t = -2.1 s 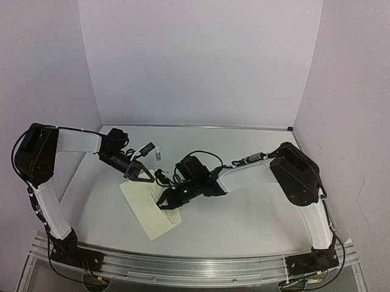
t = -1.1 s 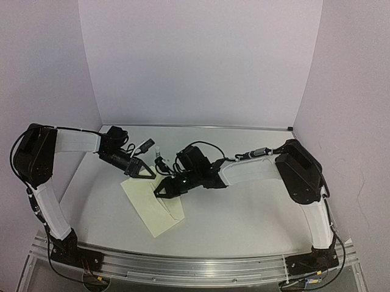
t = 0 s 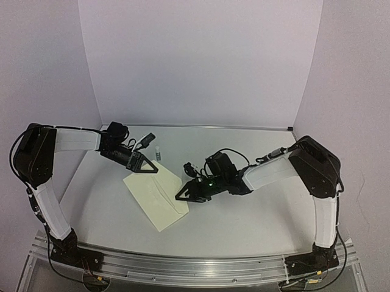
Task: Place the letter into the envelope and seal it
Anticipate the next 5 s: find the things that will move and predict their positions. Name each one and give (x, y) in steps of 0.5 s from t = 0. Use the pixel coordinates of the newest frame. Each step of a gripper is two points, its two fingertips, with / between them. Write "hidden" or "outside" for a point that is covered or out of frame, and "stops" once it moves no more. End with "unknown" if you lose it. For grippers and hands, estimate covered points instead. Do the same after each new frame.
cream envelope: (158, 195) (173, 200) (190, 207) (198, 212) stops
green and white glue stick: (158, 155) (158, 155) (158, 155) (158, 155) (158, 155) (158, 155) (158, 155) (158, 155) (159, 131) (161, 122) (165, 126)
translucent glue stick cap: (157, 148) (157, 148) (157, 148) (157, 148) (157, 148) (157, 148) (157, 148) (157, 149) (156, 122) (158, 112) (161, 116)
robot's left gripper: (157, 170)/(157, 170) (154, 171)/(156, 170) (149, 169)/(151, 171) (148, 169)/(150, 172) (146, 164)/(150, 171) (152, 151)/(157, 163) (158, 151)/(161, 157) (160, 155)/(161, 157) (161, 134)/(162, 135) (168, 121)/(168, 122) (169, 122)/(169, 123)
robot's right gripper: (177, 197)/(182, 198) (188, 198)/(188, 198) (205, 197)/(205, 197) (212, 197)/(212, 196) (210, 194)/(214, 184) (200, 158)/(213, 146) (199, 153)/(212, 142) (199, 153)/(212, 142) (180, 144)/(194, 136) (162, 133)/(171, 125) (160, 132)/(164, 128)

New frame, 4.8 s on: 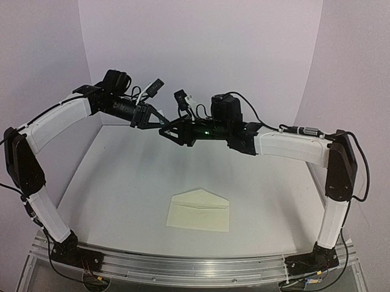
green and white glue stick: (164, 123) (167, 130) (172, 138) (176, 143) (170, 145) (162, 146) (160, 147) (162, 153) (173, 168) (182, 155) (193, 154)
translucent glue stick cap: (160, 113) (163, 120) (167, 129) (169, 137) (163, 137) (155, 138) (153, 139) (152, 145) (148, 141) (133, 176) (117, 191)
robot's left gripper: (169, 124)/(169, 124) (169, 121)/(169, 122) (163, 124)/(160, 137) (157, 124)/(149, 147) (157, 127)/(151, 144) (157, 132)/(153, 143) (155, 136)/(153, 141) (154, 143)/(153, 145) (151, 138)/(149, 141) (131, 195)/(130, 196) (117, 193)/(117, 195)
robot's right gripper: (161, 132)/(166, 127) (162, 132)/(163, 130) (173, 152)/(175, 149) (179, 155)/(180, 151) (169, 157)/(171, 155) (162, 156)/(164, 155) (160, 157)/(162, 156) (162, 163)/(164, 162) (173, 177)/(176, 175) (183, 163)/(186, 161) (192, 163)/(195, 161)

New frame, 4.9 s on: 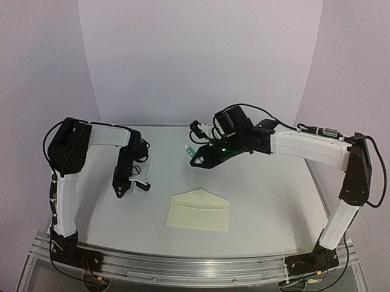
green and white glue stick: (193, 154) (193, 153) (193, 153) (193, 153) (194, 138) (192, 120) (183, 98) (174, 82) (168, 85) (165, 88) (163, 84)
translucent glue stick cap: (120, 193) (110, 186) (109, 188) stops
robot's left gripper: (120, 195)/(119, 196) (108, 186)/(108, 189) (108, 186)/(108, 191) (109, 188)/(109, 193) (128, 182)/(128, 188) (146, 114)/(147, 119) (169, 96)/(163, 99) (165, 79)/(157, 84) (172, 79)/(166, 83) (171, 81)/(166, 84) (168, 80)/(166, 81)
robot's right gripper: (192, 164)/(195, 162) (192, 163)/(195, 161) (192, 163)/(195, 161) (192, 163)/(195, 161) (192, 161)/(195, 160) (188, 123)/(191, 122) (172, 86)/(175, 84) (168, 92)/(171, 90) (160, 99)/(163, 96) stops

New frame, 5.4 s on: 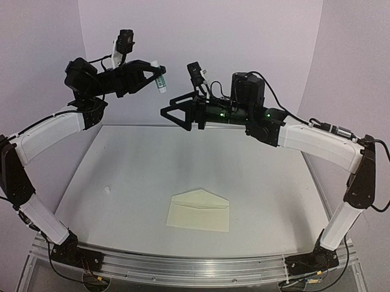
robot's left gripper: (164, 69)/(161, 71) (164, 69)/(161, 71) (164, 69)/(162, 71) (164, 68)/(162, 69) (163, 64)/(161, 66) (164, 68)/(163, 69) (164, 83)/(162, 86) (162, 86)/(159, 89) (164, 72)/(162, 73) stops
robot's right gripper: (161, 112)/(171, 103) (163, 97)/(166, 91) (159, 94)/(161, 90) (159, 91)/(160, 89) (156, 86)/(160, 84) (158, 89)/(162, 87) (159, 106)/(159, 104) (163, 106)/(157, 103) (148, 115)/(162, 99) (160, 92)/(171, 85) (160, 92)/(166, 88)

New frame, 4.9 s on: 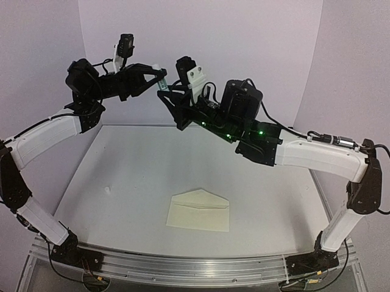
green and white glue stick: (161, 80) (157, 86) (154, 89) (158, 93) (155, 98) (156, 92) (157, 91) (157, 91) (157, 91) (158, 95) (157, 96)
robot's left gripper: (165, 72)/(163, 73) (162, 79)/(159, 82) (159, 83)/(156, 86) (161, 86)/(158, 90) (158, 86)/(155, 90) (159, 84)/(156, 88) (161, 82)/(158, 86) (161, 82)/(158, 85) (161, 82)/(158, 85) (161, 89)/(158, 93) (159, 89)/(156, 94)
robot's right gripper: (161, 92)/(166, 88) (159, 100)/(160, 97) (158, 104)/(156, 102) (161, 107)/(160, 105) (162, 105)/(156, 104) (167, 109)/(175, 95) (159, 108)/(168, 98) (158, 107)/(163, 101) (157, 105)/(162, 100) (163, 112)/(164, 109) (165, 112)/(164, 109)

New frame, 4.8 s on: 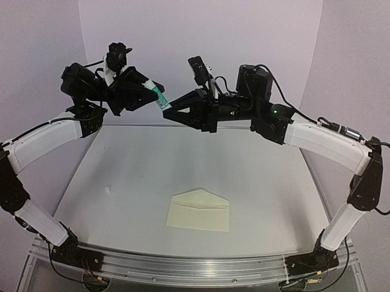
green and white glue stick: (159, 97) (154, 94) (153, 92) (156, 92) (158, 91) (160, 91) (161, 91) (161, 91) (157, 88) (156, 88) (154, 84)
robot's left gripper: (160, 89)/(157, 93) (156, 87)/(153, 92) (155, 85)/(151, 90) (158, 84)/(155, 87) (162, 82)/(160, 85) (162, 81)/(160, 83) (163, 82)/(161, 84) (163, 82)/(161, 84) (160, 81)/(159, 84) (159, 83)/(157, 87) (156, 88)/(153, 92)
robot's right gripper: (166, 111)/(165, 109) (162, 108)/(160, 107) (162, 106)/(159, 105) (173, 104)/(175, 96) (154, 111)/(171, 95) (157, 106)/(173, 92) (158, 101)/(168, 93) (160, 102)/(166, 97) (159, 102)/(161, 99) (160, 106)/(159, 104) (165, 100)/(160, 98)

